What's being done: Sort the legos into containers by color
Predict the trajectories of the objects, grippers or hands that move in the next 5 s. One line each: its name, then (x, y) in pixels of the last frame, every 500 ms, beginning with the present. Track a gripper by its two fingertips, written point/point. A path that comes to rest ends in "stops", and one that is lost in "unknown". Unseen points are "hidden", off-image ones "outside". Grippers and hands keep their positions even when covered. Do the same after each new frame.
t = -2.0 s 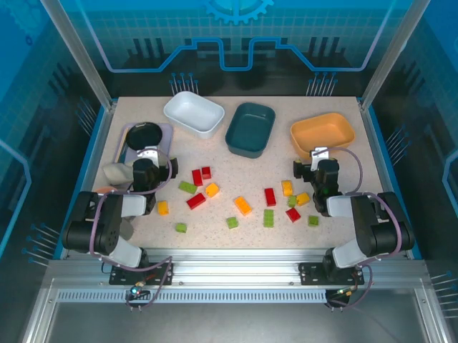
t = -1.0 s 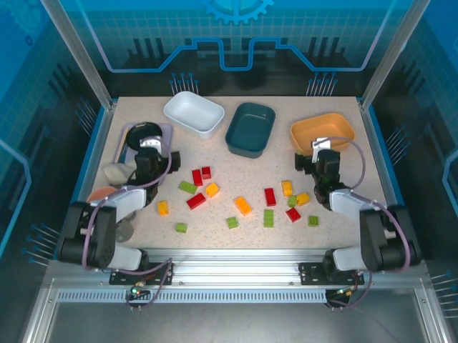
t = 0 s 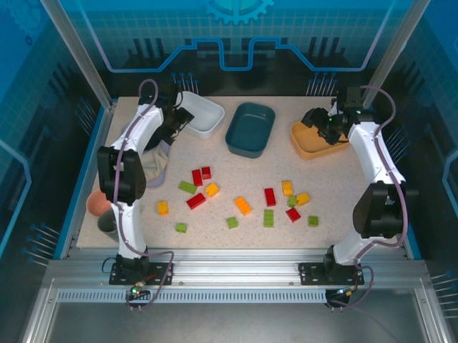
white container: (194, 115) (199, 115) (205, 117) (210, 126) (212, 128) (212, 129) stops
orange container: (322, 135) (322, 135) (322, 135) (322, 135) (322, 135) (323, 135) (322, 135) (320, 135) (323, 132) (311, 131) (297, 134)
robot's left gripper: (174, 140)/(187, 124) (182, 136)/(191, 127) (188, 131)/(188, 131) (190, 136)/(190, 136) (192, 137)/(192, 137) (192, 137)/(192, 137) (192, 138)/(192, 138) (187, 137)/(194, 137) (181, 122)/(192, 120) (182, 135)/(192, 132) (183, 137)/(193, 133)
robot's right gripper: (305, 124)/(319, 135) (298, 126)/(311, 137) (299, 125)/(312, 134) (302, 119)/(313, 128) (304, 120)/(311, 126) (304, 127)/(304, 127) (291, 127)/(299, 129) (297, 116)/(308, 123) (303, 120)/(307, 123) (293, 126)/(294, 126) (272, 134)/(282, 135)

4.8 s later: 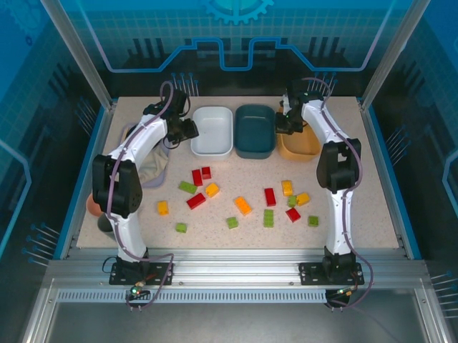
dark teal container: (255, 131) (254, 131) (253, 131) (248, 134) stops
orange container: (298, 134) (296, 136) (295, 136) (291, 135) (288, 139) stops
small green lego brick: (313, 221) (313, 221) (313, 221) (313, 221) (313, 221) (313, 221) (314, 222) (314, 223) (312, 219) (301, 189) (290, 160)
robot's left gripper: (183, 139)/(193, 135) (183, 137)/(194, 133) (178, 143)/(187, 138) (179, 144)/(188, 139) (177, 142)/(186, 138) (190, 142)/(201, 137) (225, 182)/(239, 180) (236, 192)/(250, 193) (241, 190)/(255, 191) (228, 167)/(242, 162) (198, 163)/(212, 154)
robot's right gripper: (278, 133)/(279, 133) (271, 133)/(282, 135) (270, 137)/(276, 138) (266, 138)/(270, 139) (263, 139)/(270, 141) (275, 134)/(287, 137) (309, 208)/(322, 219) (310, 211)/(317, 228) (313, 223)/(315, 229) (298, 153)/(303, 158) (279, 142)/(288, 147)

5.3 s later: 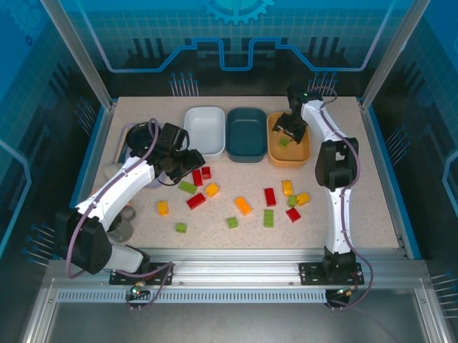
small red lego brick: (206, 173) (206, 173) (206, 173) (206, 173) (204, 161) (201, 147) (199, 135) (200, 139) hidden (200, 139) (200, 139)
yellow lego brick: (303, 199) (303, 199) (303, 199) (303, 199) (303, 199) (303, 199) (303, 199) (303, 199) (303, 199) (304, 198) (277, 167)
robot's left gripper: (186, 174)/(200, 164) (194, 170)/(207, 164) (199, 173)/(213, 169) (199, 174)/(211, 172) (203, 173)/(211, 172) (198, 144)/(206, 142) (194, 138)/(201, 135) (194, 135)/(209, 129) (212, 147)/(231, 141) (211, 173)/(229, 167) (191, 159)/(210, 148)
robot's right gripper: (277, 134)/(290, 141) (253, 154)/(270, 153) (254, 171)/(270, 169) (252, 172)/(267, 170) (252, 171)/(267, 170) (255, 164)/(271, 163) (261, 167)/(279, 167) (292, 175)/(310, 181) (301, 190)/(313, 205) (301, 198)/(305, 205) (272, 154)/(278, 157)

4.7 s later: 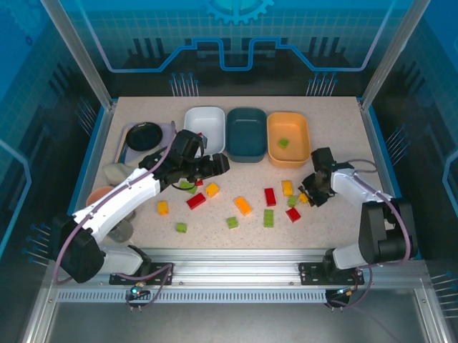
yellow lego brick: (305, 197) (258, 146) (245, 142) stops
long red lego brick: (197, 177) (197, 177) (197, 177) (197, 177) (198, 178) (200, 178) (203, 148) (209, 134) (210, 136) (210, 141) hidden
small green lego brick: (292, 201) (292, 201) (292, 201) (292, 201) (292, 201) (292, 201) (292, 201) (292, 201) (292, 201) (292, 201) (292, 186)
robot's left gripper: (207, 172)/(226, 166) (178, 158)/(196, 146) (174, 175)/(191, 163) (183, 177)/(198, 169) (190, 175)/(205, 171) (195, 176)/(202, 174) (197, 151)/(204, 148) (205, 129)/(212, 126) (203, 133)/(218, 128) (207, 148)/(225, 140) (206, 181)/(224, 174)
robot's right gripper: (302, 194)/(307, 200) (255, 143)/(261, 145) (239, 140)/(248, 142) (234, 140)/(250, 141) (244, 168)/(260, 167) (244, 168)/(260, 168) (244, 157)/(260, 156) (241, 147)/(256, 147) (253, 157)/(270, 157) (285, 190)/(302, 194) (287, 200)/(296, 201)

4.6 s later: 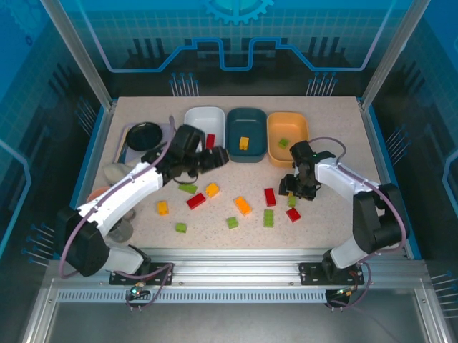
small green lego brick: (292, 201) (292, 182) (293, 164) (293, 149) hidden hidden (294, 152) hidden hidden (294, 152) hidden
yellow lego brick: (162, 208) (162, 208) (162, 208) (162, 208) (162, 208) (162, 208) (170, 196) (190, 167) (216, 145) (237, 137) (236, 140)
robot's left gripper: (207, 166)/(225, 159) (207, 182)/(225, 175) (220, 159)/(238, 151) (216, 160)/(234, 152) (162, 197)/(181, 185) (154, 211)/(171, 201) (159, 212)/(169, 207) (173, 188)/(181, 184) (223, 140)/(230, 138) (232, 137)/(239, 136) (230, 139)/(243, 137)
robot's right gripper: (284, 194)/(299, 197) (289, 201)/(295, 202) (294, 156)/(298, 157) (289, 150)/(296, 152) (264, 141)/(279, 142) (228, 184)/(239, 181) (226, 181)/(237, 178) (238, 166)/(250, 165) (272, 138)/(286, 143) (276, 139)/(289, 145) (275, 140)/(288, 146)

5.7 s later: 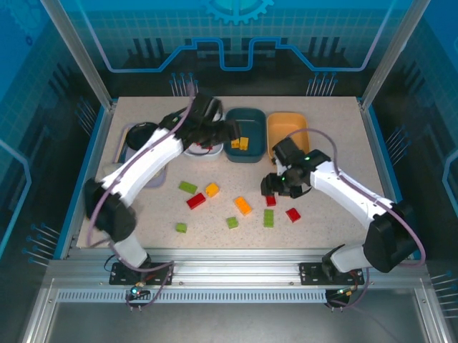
long green lego brick: (268, 218) (268, 218) (270, 218) (275, 193) (282, 161) (289, 130) (288, 134) hidden (288, 134) stops
robot's left gripper: (217, 140)/(236, 134) (195, 201)/(213, 195) (195, 201)/(212, 196) (196, 196)/(213, 190) (217, 162)/(235, 155) (225, 159)/(242, 151) (195, 184)/(215, 175) (183, 200)/(203, 192) (187, 194)/(207, 197) (194, 202)/(208, 205) (198, 206)/(206, 208)
robot's right gripper: (266, 192)/(281, 193) (264, 220)/(279, 221) (265, 220)/(274, 221) (266, 205)/(273, 205) (285, 137)/(291, 138) (285, 131)/(293, 132) (268, 119)/(284, 120) (248, 185)/(262, 182) (250, 183)/(264, 180) (251, 182)/(265, 180) (247, 183)/(260, 180)

